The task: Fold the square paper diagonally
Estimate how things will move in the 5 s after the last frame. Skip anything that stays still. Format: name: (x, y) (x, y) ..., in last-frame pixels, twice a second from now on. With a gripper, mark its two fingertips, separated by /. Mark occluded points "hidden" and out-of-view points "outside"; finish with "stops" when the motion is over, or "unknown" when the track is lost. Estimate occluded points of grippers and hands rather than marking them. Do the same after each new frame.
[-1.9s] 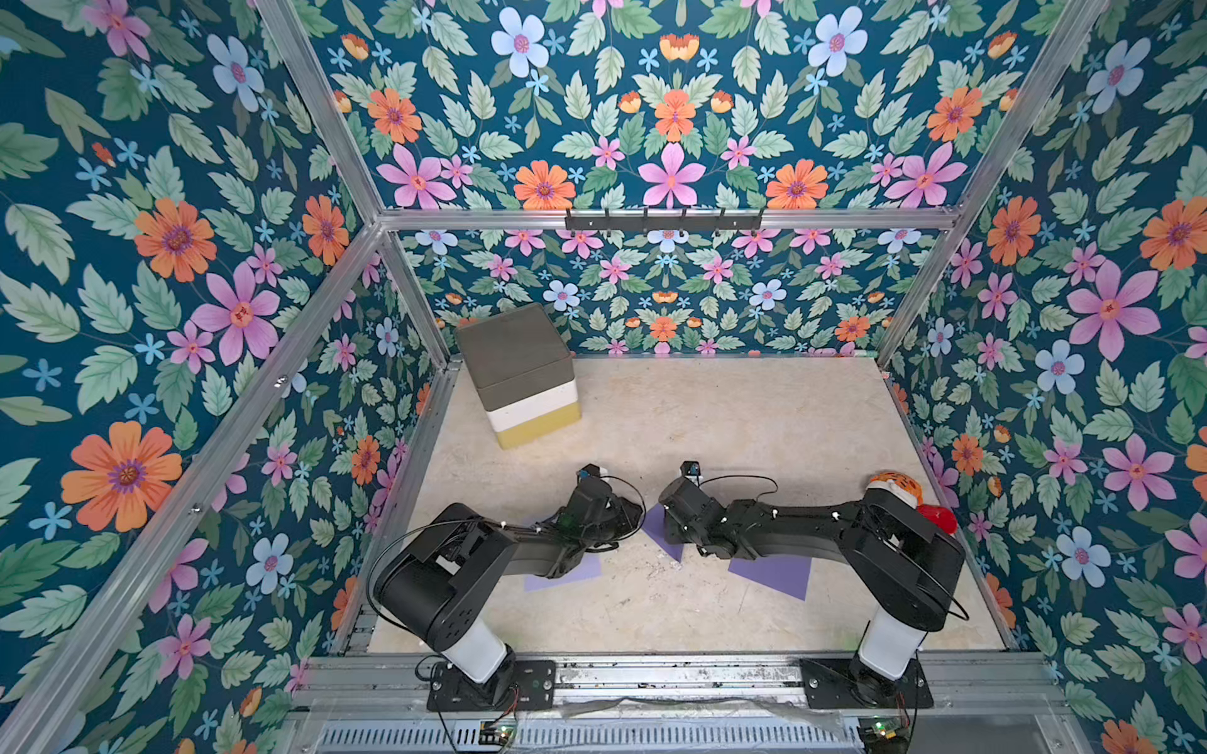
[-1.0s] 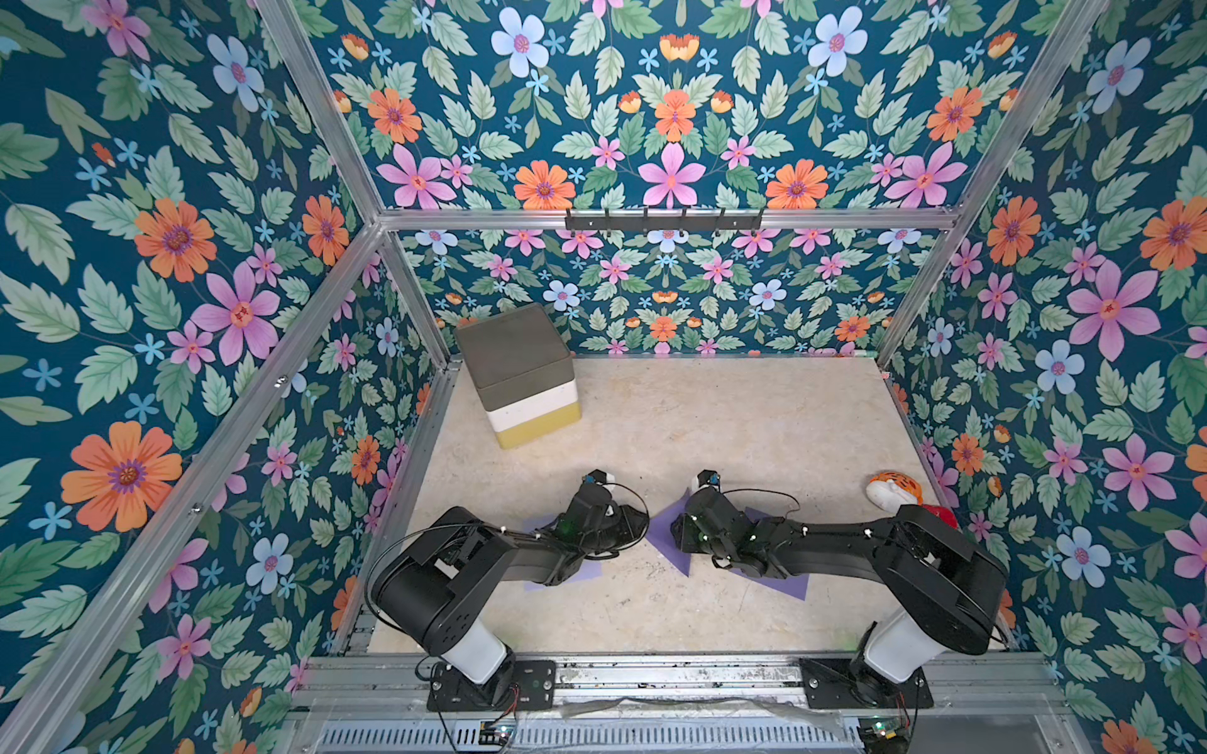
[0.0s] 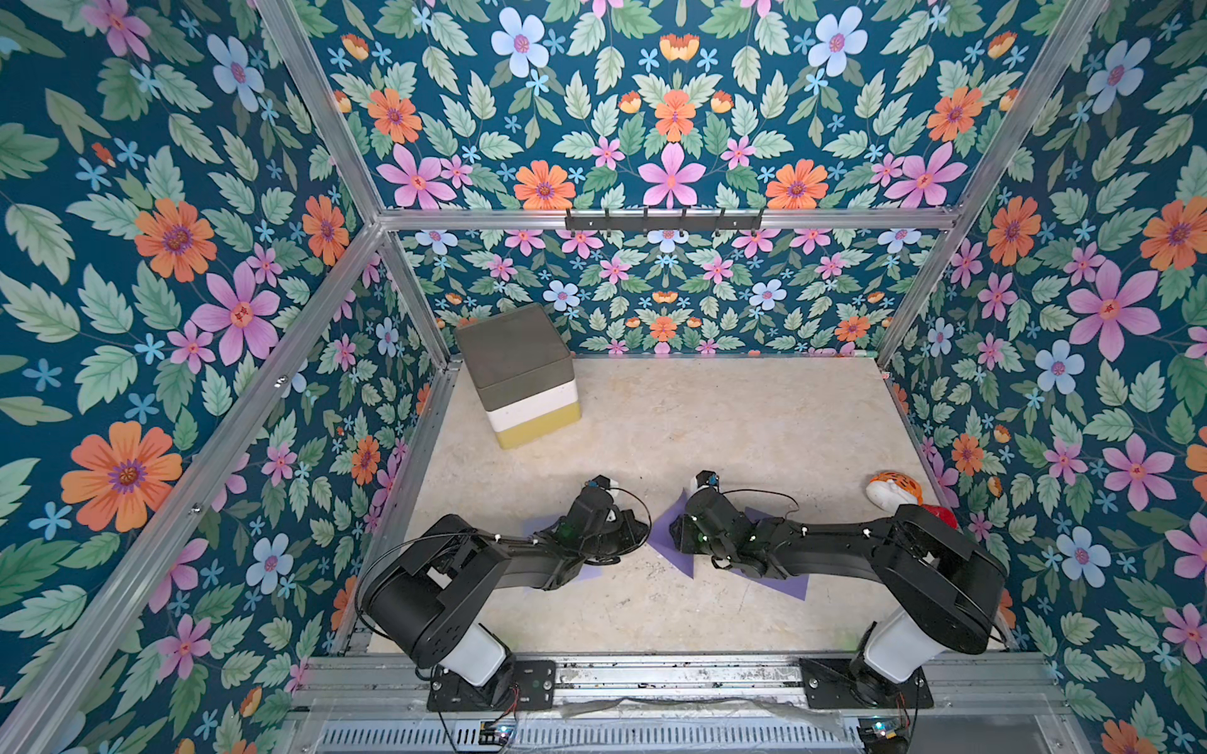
left gripper: (649, 530)/(649, 535) (649, 537)/(649, 543) (647, 541)/(647, 547) (646, 544)/(646, 550) (645, 547)/(645, 552) (653, 490)/(649, 501) (686, 496)/(683, 509) (700, 502)/(697, 511) (703, 502)/(699, 510) (707, 499)/(704, 508) (682, 508)/(679, 518)
right gripper: (671, 532)/(673, 541) (671, 532)/(673, 541) (671, 532)/(673, 541) (673, 532)/(675, 541) (677, 533)/(679, 541) (660, 524)/(662, 532) (715, 509)/(726, 541) (704, 521)/(720, 550) (697, 525)/(709, 551) stops

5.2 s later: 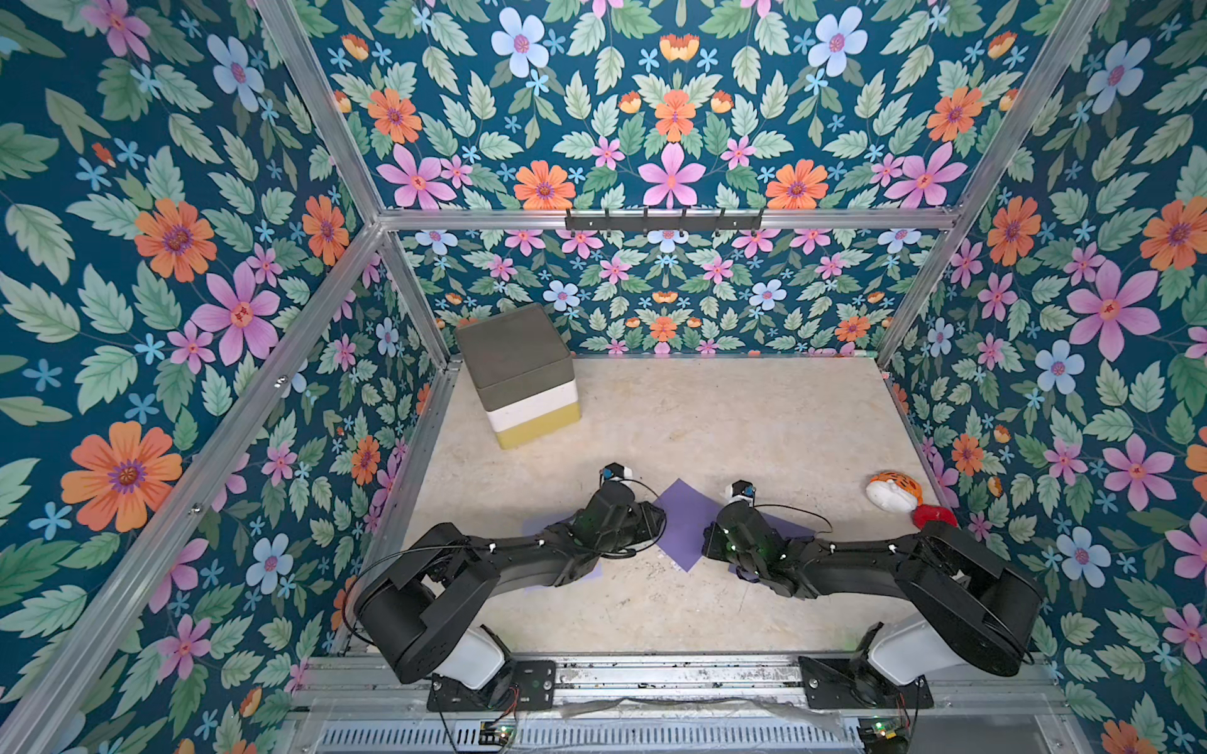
purple square paper: (681, 524) (681, 524) (681, 524) (682, 524) (683, 524) (684, 524) (686, 523) (688, 521) (690, 518) (699, 516) (706, 519)
left gripper: (664, 515)/(662, 526) (636, 488)/(634, 516) (639, 490)/(636, 513) (645, 504)/(642, 519) (647, 512)/(645, 522) (651, 514)/(650, 521) (655, 515)/(654, 520) (658, 515)/(656, 520) stops
right gripper: (705, 532)/(703, 554) (705, 532)/(702, 552) (704, 533)/(700, 552) (702, 535)/(698, 552) (702, 535)/(698, 552) (706, 528)/(710, 548) (713, 524)/(719, 541) (719, 520)/(725, 532) (724, 512)/(729, 523) (734, 510)/(736, 521) (738, 511)/(739, 522)

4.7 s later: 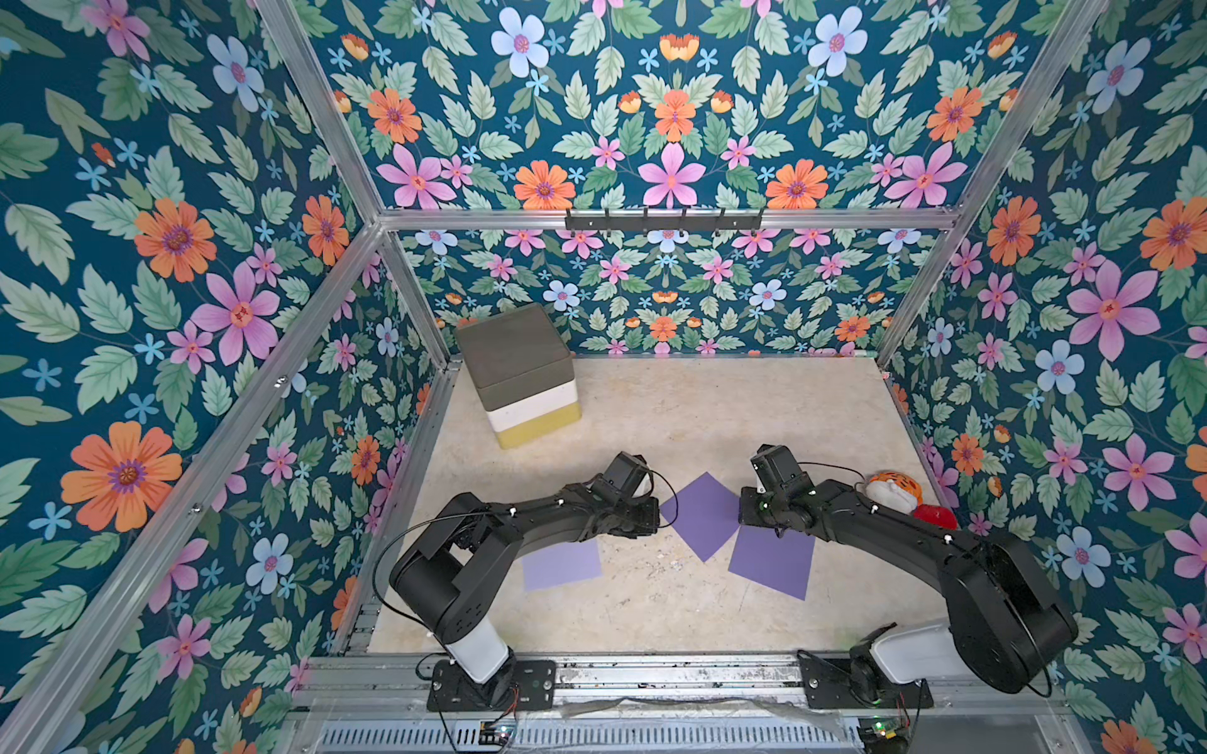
right gripper: (739, 511)/(739, 522) (737, 511)/(739, 522) (734, 515)/(736, 526) (734, 515)/(736, 526) (711, 496)/(713, 503) (681, 503)/(683, 509) (670, 513)/(671, 518) stops

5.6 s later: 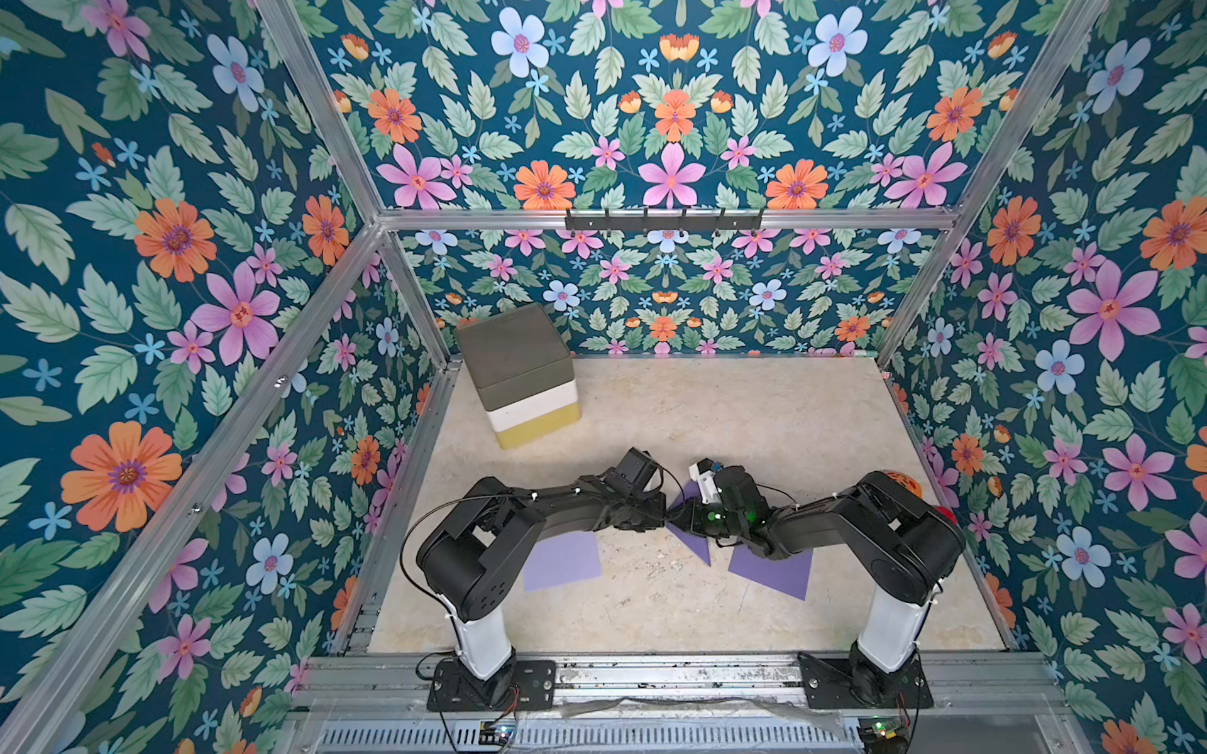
left gripper: (666, 518)/(664, 524) (652, 515)/(650, 523) (659, 509)/(657, 516) (668, 508)/(666, 516) (670, 515)/(668, 521) (676, 521)/(674, 527) (682, 524)/(680, 529) stops
right gripper: (664, 515)/(666, 520) (660, 513)/(662, 519) (666, 515)/(668, 521) (668, 516)/(670, 522) (670, 516)/(672, 522) (676, 515)/(678, 520) (682, 513)/(683, 519) (693, 517)/(695, 523) (700, 516)/(702, 522) (706, 513)/(708, 518) (712, 510)/(714, 515)

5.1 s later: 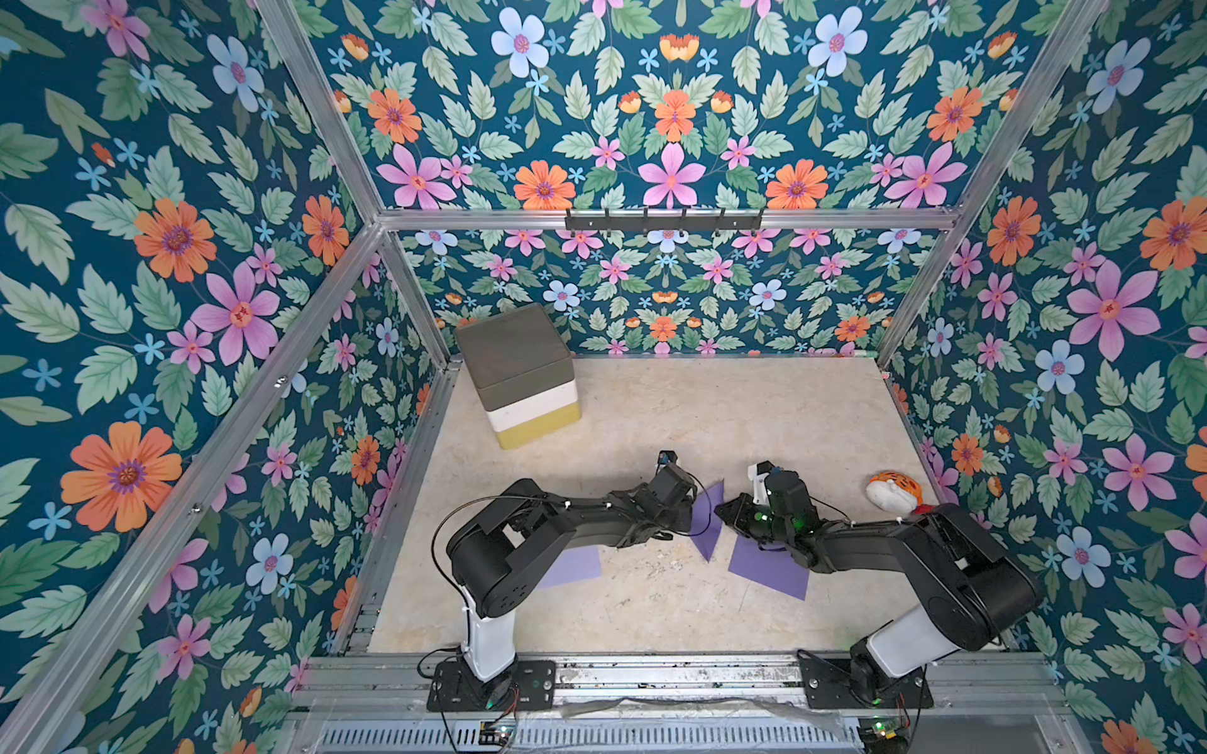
right gripper: (713, 509)/(715, 515) (715, 503)/(717, 509) (718, 497)/(720, 503) (718, 498)/(719, 504) (720, 493)/(722, 500) (720, 494)/(722, 501) (732, 494)/(732, 501) (715, 483)/(717, 490) (719, 495)/(721, 502) (722, 507)/(724, 513) (713, 524)/(715, 530)

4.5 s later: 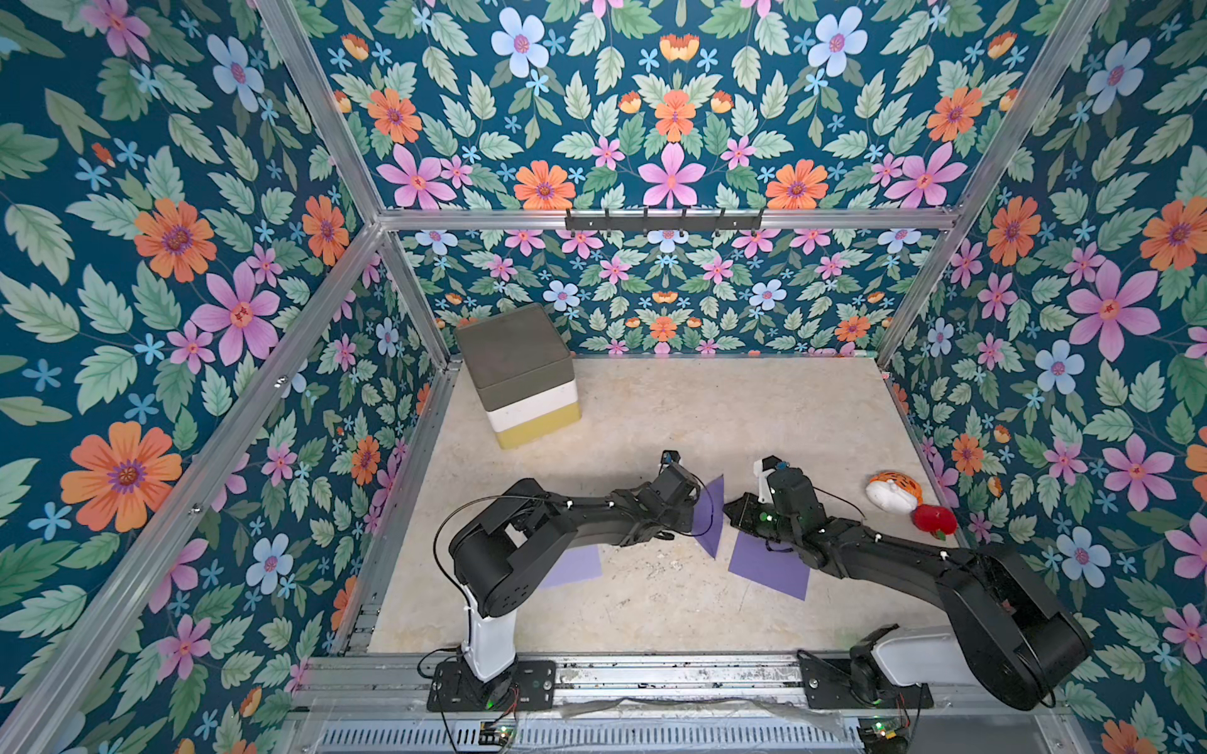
right gripper: (722, 507)/(724, 513) (713, 524)/(715, 530) (720, 532)/(722, 537) (719, 524)/(720, 530) (722, 535)/(724, 542) (725, 546)/(727, 554) (717, 543)/(719, 549) (714, 552)/(716, 557) (718, 559)/(720, 564) (716, 549)/(717, 555) (714, 560)/(716, 565)

